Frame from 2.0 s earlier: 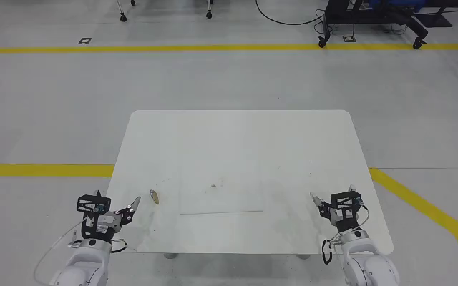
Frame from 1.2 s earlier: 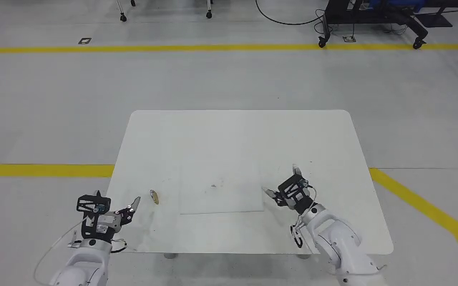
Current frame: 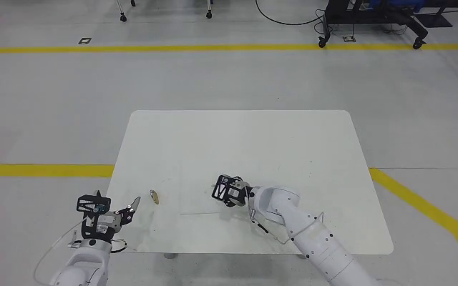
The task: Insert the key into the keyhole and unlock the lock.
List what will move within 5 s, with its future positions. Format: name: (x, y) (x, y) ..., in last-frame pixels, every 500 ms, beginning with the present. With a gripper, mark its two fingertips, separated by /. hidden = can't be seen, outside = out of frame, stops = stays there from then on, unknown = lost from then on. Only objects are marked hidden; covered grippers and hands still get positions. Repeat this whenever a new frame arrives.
small silver key: (213, 186) hidden hidden (219, 186) (235, 192) (245, 196) stops
robot's left gripper: (96, 193)/(142, 200) (96, 193)/(142, 200) (96, 193)/(142, 200) (96, 193)/(142, 200) (96, 193)/(142, 200) (96, 193)/(142, 200) (120, 186)/(158, 197) (158, 183)/(185, 208) (179, 185)/(198, 211) (184, 180)/(204, 187) (185, 180)/(204, 189)
robot's right gripper: (214, 200)/(224, 175) (210, 193)/(217, 176) (212, 184)/(212, 183) (215, 185)/(215, 185) (239, 191)/(239, 191) (245, 196)/(246, 196) stops

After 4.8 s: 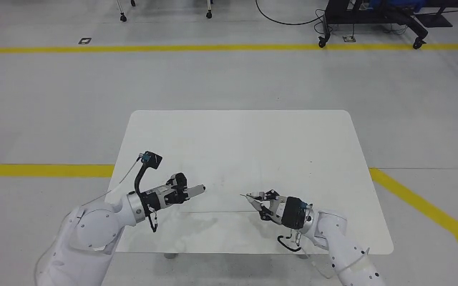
small silver key: (245, 196) (246, 190) (246, 184) (245, 179) (245, 179) (238, 184) (238, 180) (237, 181) (234, 184) (229, 191) (226, 195)
robot's left gripper: (185, 180)/(204, 189) (185, 180)/(204, 189) (185, 180)/(204, 189) (185, 180)/(204, 189) (210, 179)/(210, 188) (230, 175)/(238, 189) (235, 177)/(239, 182) (238, 180)/(239, 182) (231, 177)/(231, 178) (221, 190)/(221, 190) (224, 190)/(224, 191)
robot's right gripper: (245, 196)/(246, 196) (249, 185)/(249, 184) (247, 185)/(247, 185) (249, 178)/(249, 177) (249, 178)/(249, 178) (240, 182)/(240, 182) (241, 180)/(241, 180) (239, 181)/(239, 181) (235, 190)/(236, 183) (231, 201)/(232, 186) (227, 203)/(227, 190)

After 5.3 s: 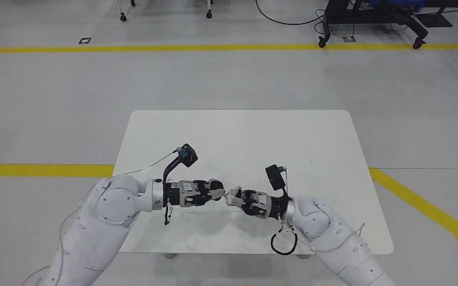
small silver key: (225, 195) (224, 196) (243, 177) (243, 177) (243, 177) (243, 177) (243, 177) (243, 177) (243, 177) (243, 177) (243, 162)
brass padlock: hidden hidden hidden hidden (154, 197) (154, 197) (154, 197) (157, 192) (180, 181) (222, 173) (227, 172)
robot's left gripper: (225, 191)/(225, 191) (219, 187)/(223, 194) (172, 174)/(190, 194) (131, 213)/(167, 207) (135, 212)/(162, 201) (140, 201)/(158, 195) (144, 200)/(158, 195) (151, 195)/(151, 195) (185, 171)/(185, 171) (218, 173)/(218, 173) (223, 172)/(223, 172)
robot's right gripper: (225, 197)/(225, 197) (225, 198)/(225, 198) (246, 180)/(246, 180) (246, 180)/(246, 180) (246, 180)/(246, 180) (246, 180)/(246, 180) (246, 180)/(246, 180) (246, 180)/(246, 180) (246, 180)/(246, 180) (246, 180)/(246, 180) (246, 165)/(246, 165)

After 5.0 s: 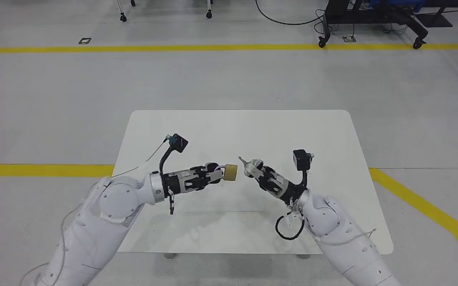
small silver key: (243, 162) (241, 155) (237, 163) (244, 161) (252, 159) (258, 158) (259, 159) (252, 167) (244, 174) (239, 184) (238, 189)
brass padlock: (227, 172) (233, 174) (231, 174) (227, 179) (222, 184) (214, 178) (212, 167) (216, 151) (221, 156) (226, 165) (230, 174)
robot's left gripper: (223, 172)/(223, 172) (228, 174)/(229, 174) (228, 172)/(228, 172) (228, 171)/(228, 171) (225, 175)/(225, 175) (218, 172)/(218, 172) (214, 150)/(214, 150) (221, 144)/(221, 144) (223, 146)/(223, 146) (230, 163)/(230, 162) (234, 170)/(234, 170)
robot's right gripper: (246, 165)/(246, 165) (243, 158)/(243, 158) (239, 166)/(239, 166) (234, 175)/(234, 175) (252, 166)/(252, 166) (260, 163)/(260, 162) (266, 156)/(266, 155) (254, 172)/(254, 173) (254, 171)/(254, 171) (238, 191)/(238, 192) (240, 194)/(240, 194)

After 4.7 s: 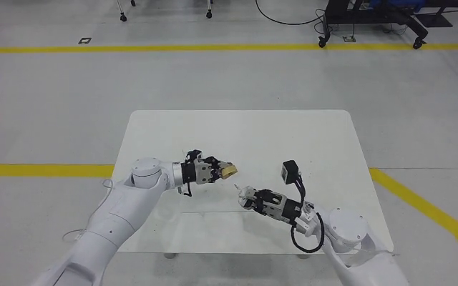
brass padlock: (228, 170) (231, 177) (233, 181) (233, 181) (233, 182) stops
robot's left gripper: (233, 167)/(233, 166) (236, 173)/(236, 173) (237, 178)/(237, 177) stops
robot's right gripper: (239, 192)/(239, 192) (238, 194)/(238, 195) (238, 190)/(238, 191) (237, 191)/(238, 191) (238, 190)/(238, 190) (238, 189)/(238, 189) (237, 188)/(237, 189) (238, 188)/(238, 188) (238, 186)/(238, 186) (239, 182)/(240, 186) (241, 182)/(242, 188)

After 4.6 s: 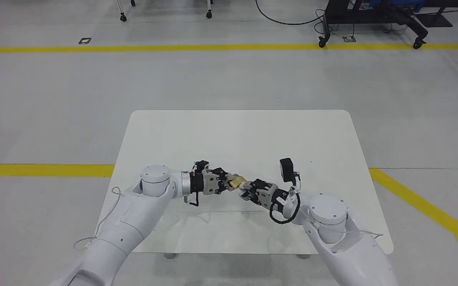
small silver key: (240, 186) (240, 186) (240, 186) (237, 178) (230, 164) (229, 159) (231, 161) (233, 166) (236, 167) (239, 169) (240, 168)
brass padlock: (236, 182) (236, 182) (237, 182) (233, 171) (225, 154) (223, 148) (226, 150) (228, 155) (229, 157) stops
robot's left gripper: (240, 180)/(240, 179) (239, 179)/(239, 179) (240, 179)/(240, 179) (239, 171)/(239, 171) (226, 142)/(225, 142) (228, 141)/(228, 141) (231, 144)/(231, 144) (232, 146)/(232, 146) (233, 149)/(233, 149) (233, 150)/(233, 150) (231, 152)/(231, 152)
robot's right gripper: (239, 183)/(240, 186) (241, 182)/(243, 189) (242, 186)/(242, 187) (243, 181)/(244, 188) (256, 166)/(252, 197) (261, 165)/(246, 196) (238, 165)/(233, 178) (236, 162)/(231, 178) (232, 165)/(230, 172) (233, 170)/(233, 170) (243, 167)/(242, 168)

